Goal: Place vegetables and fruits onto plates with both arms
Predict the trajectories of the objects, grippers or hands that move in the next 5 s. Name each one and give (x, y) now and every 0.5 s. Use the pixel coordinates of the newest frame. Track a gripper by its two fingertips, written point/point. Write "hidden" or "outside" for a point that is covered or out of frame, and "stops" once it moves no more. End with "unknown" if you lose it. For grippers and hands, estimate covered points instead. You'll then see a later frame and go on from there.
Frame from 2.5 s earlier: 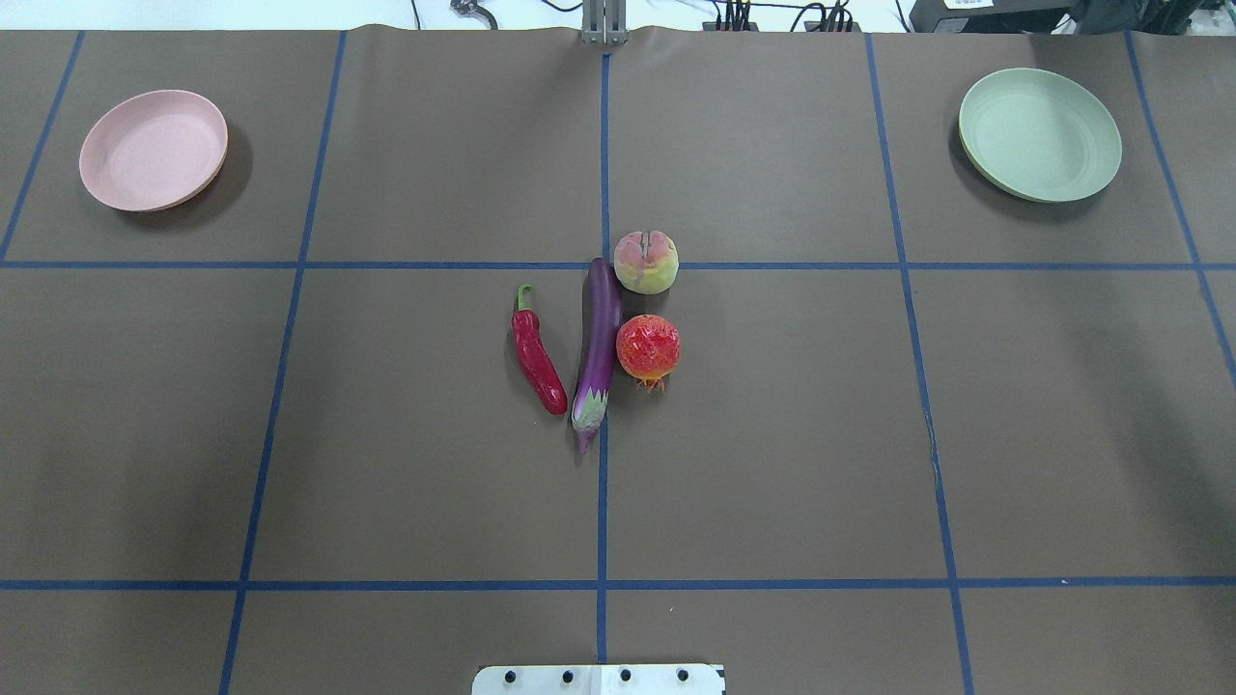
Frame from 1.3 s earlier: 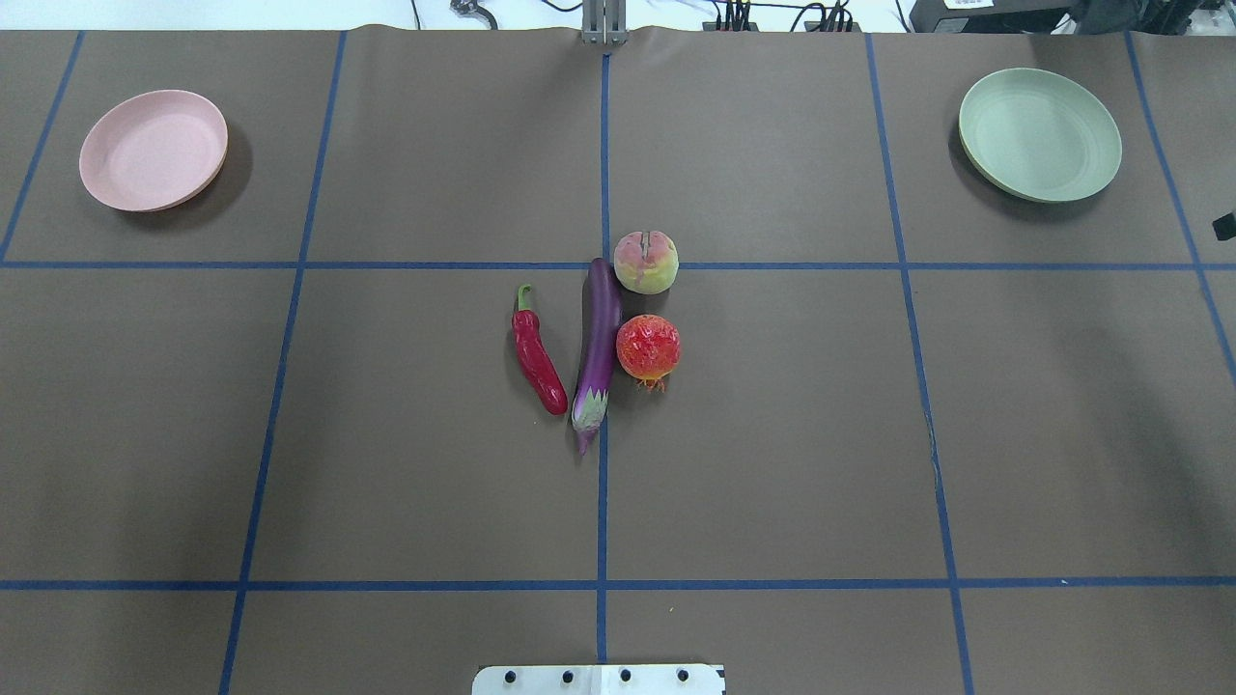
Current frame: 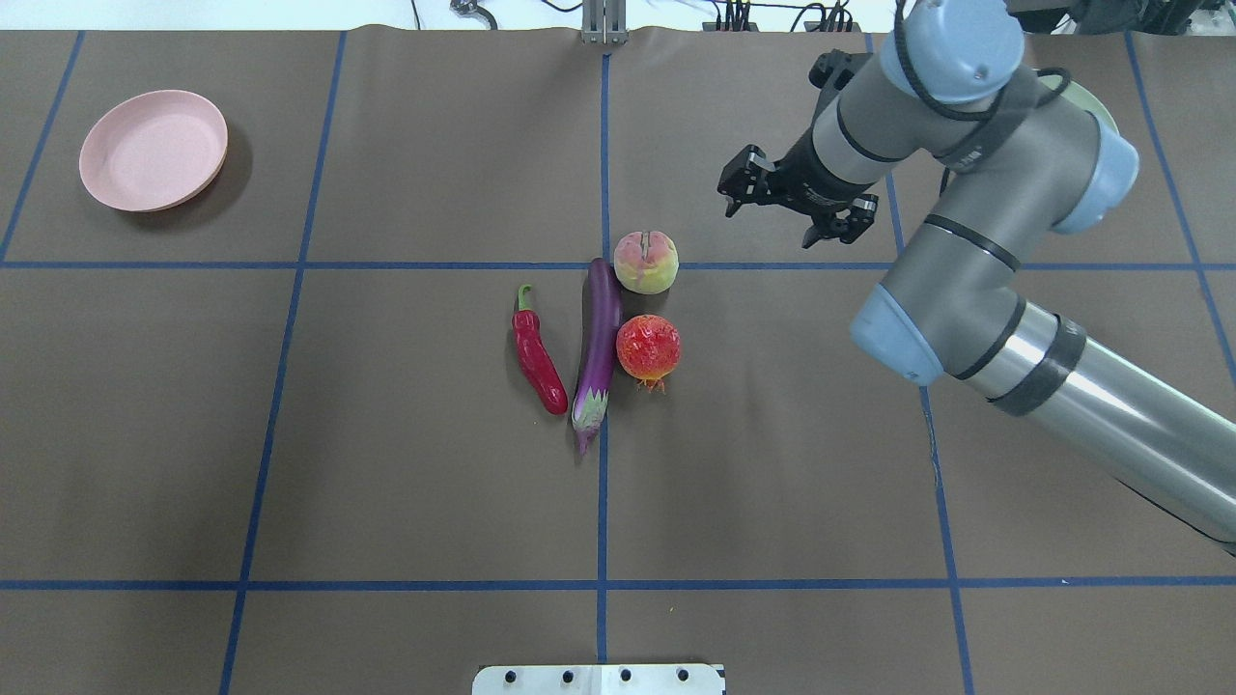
pink-green peach: (645, 263) (645, 263) (645, 263) (645, 263) (645, 263) (644, 263) (647, 253) (676, 218) (812, 190) (948, 161) (1074, 136)
robot's left gripper: outside outside outside/(21, 278) outside/(47, 279) outside/(48, 278) outside/(48, 278) outside/(53, 277) (31, 280)/(104, 264) (180, 278)/(253, 253) (341, 307)/(414, 282) (451, 317)/(522, 296)
robot's right gripper: (729, 212)/(798, 240) (653, 183)/(717, 218) (622, 200)/(680, 239) (624, 218)/(678, 259) (623, 234)/(674, 275) (619, 241)/(670, 282) (622, 245)/(666, 280) (648, 196)/(693, 231) (798, 115)/(850, 146) (984, 91)/(1043, 107) (1045, 134)/(1105, 139)

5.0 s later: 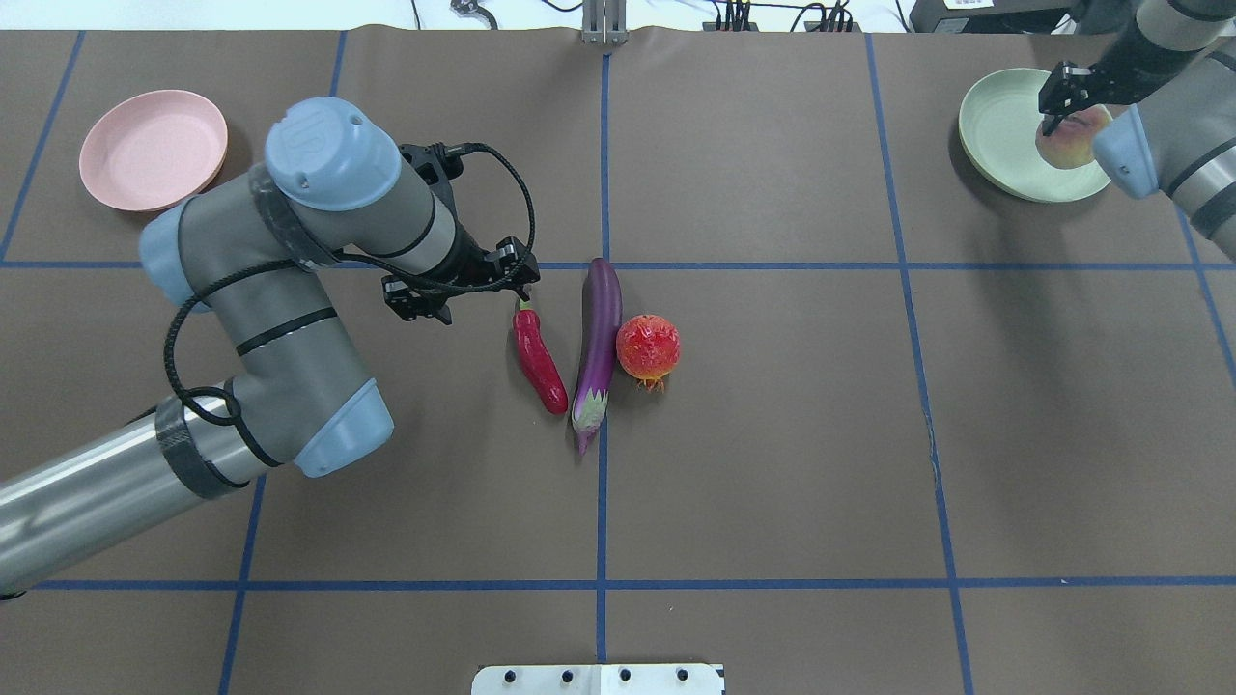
pink-green peach: (1074, 135) (1069, 147) (1065, 160) (1064, 168) hidden hidden (1066, 168) stops
red chili pepper: (537, 355) (537, 355) (537, 355) (529, 343) (452, 297) (321, 231) (176, 148) (121, 145) stops
robot's left gripper: (446, 316)/(518, 295) (481, 326)/(549, 308) (497, 344)/(557, 329) (517, 348)/(546, 341) (446, 297)/(469, 291) (283, 215)/(306, 213) (135, 124)/(159, 121) (86, 96)/(131, 93) (78, 88)/(154, 81) (94, 89)/(170, 81) (109, 90)/(184, 80)
robot's right gripper: (1045, 131)/(1104, 136) (1040, 161)/(1097, 164) (1028, 159)/(1097, 162) (1007, 137)/(1077, 141) (864, 194)/(930, 214) (744, 267)/(809, 295) (693, 308)/(758, 339) (664, 332)/(728, 365) (635, 332)/(698, 369) (630, 327)/(692, 364) (622, 317)/(684, 353)

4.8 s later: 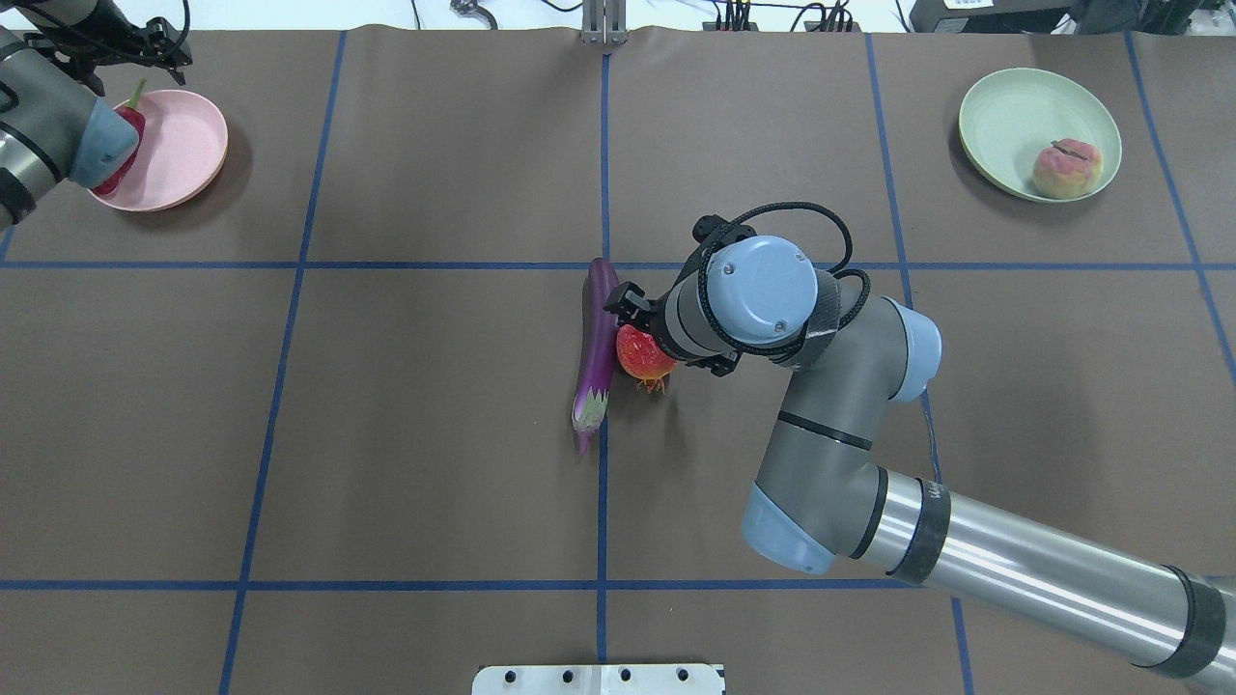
red pomegranate: (649, 349) (648, 349) (645, 347) (641, 337) (729, 226) (838, 176) (952, 143) (1050, 110) (1047, 93) (1033, 96) (1014, 107)
robot's left gripper: (103, 90)/(178, 81) (112, 89)/(187, 79) (116, 87)/(190, 77) (134, 83)/(208, 71) (263, 122)/(329, 96) (385, 185)/(448, 155) (445, 231)/(509, 205) (450, 236)/(513, 209) (457, 244)/(520, 217) (471, 246)/(534, 217) (487, 282)/(555, 254)
robot's right gripper: (625, 321)/(687, 357) (618, 319)/(679, 354) (614, 326)/(674, 360) (617, 317)/(670, 348) (698, 206)/(743, 253) (834, 116)/(875, 165) (979, 97)/(1030, 129) (1022, 96)/(1076, 123) (1022, 79)/(1076, 105) (1026, 83)/(1090, 109) (1034, 66)/(1099, 92)

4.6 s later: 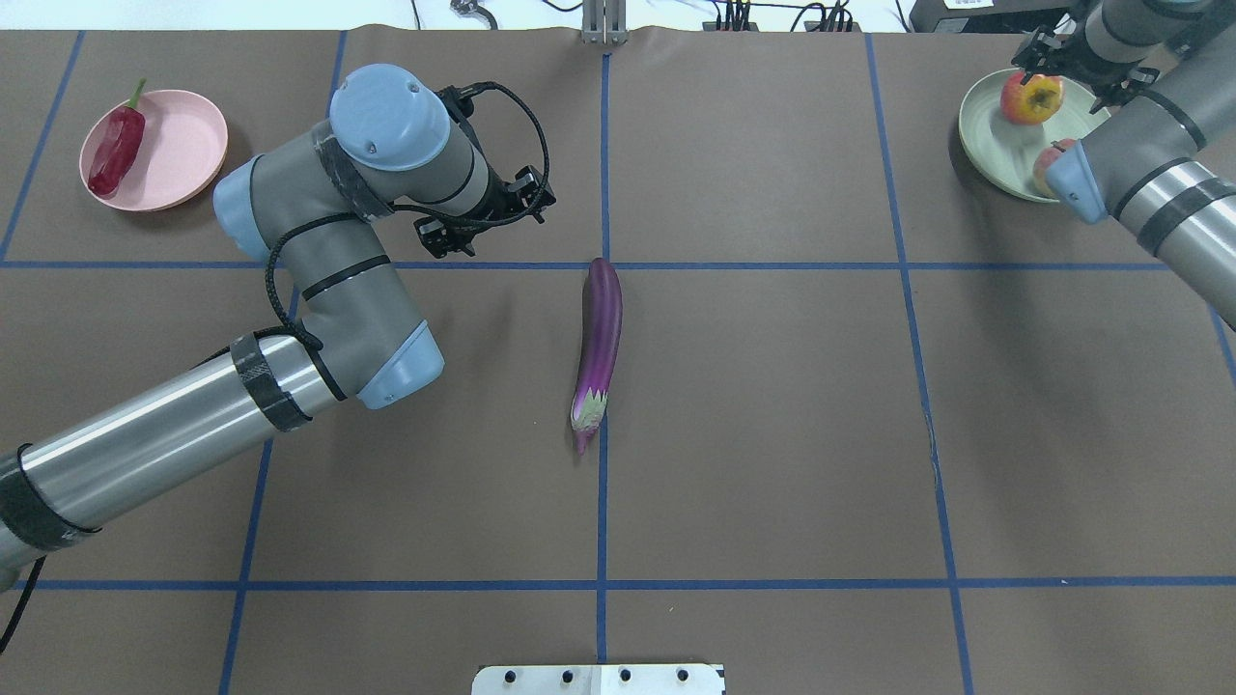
red pomegranate: (1031, 97) (1011, 109) (993, 120) stops
purple eggplant: (599, 353) (599, 353) (599, 353) (599, 353) (599, 353) (600, 353) (563, 301) (417, 217) (209, 143) (143, 127) (159, 138)
robot's left gripper: (473, 250)/(537, 221) (490, 290)/(558, 262) (510, 341)/(580, 319) (546, 365)/(618, 352) (565, 356)/(632, 353) (576, 360)/(620, 361) (578, 333)/(605, 333) (403, 234)/(431, 238) (177, 147)/(207, 154) (106, 124)/(134, 128) (95, 109)/(162, 119)
robot's right gripper: (1028, 80)/(1092, 106) (1033, 65)/(1099, 90) (1013, 84)/(1076, 113) (994, 106)/(1057, 135) (987, 110)/(1050, 140) (985, 117)/(1047, 146) (987, 129)/(1049, 157) (1023, 174)/(1089, 201) (1055, 209)/(1122, 233) (1064, 221)/(1132, 243) (1063, 220)/(1131, 242)

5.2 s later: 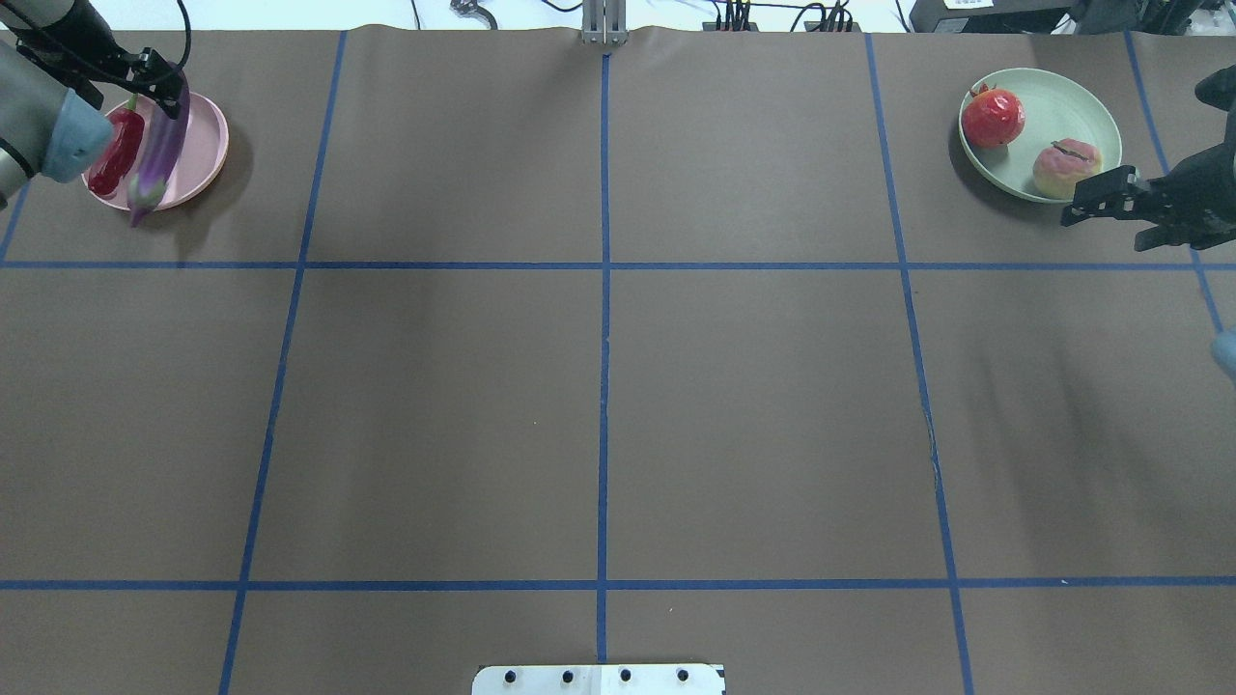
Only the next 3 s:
robot's left gripper: (97, 108)/(169, 118) (38, 163)/(110, 174) outside outside outside outside outside
robot's right gripper: (1067, 220)/(1135, 242) (1147, 225)/(1217, 240) outside outside outside outside outside

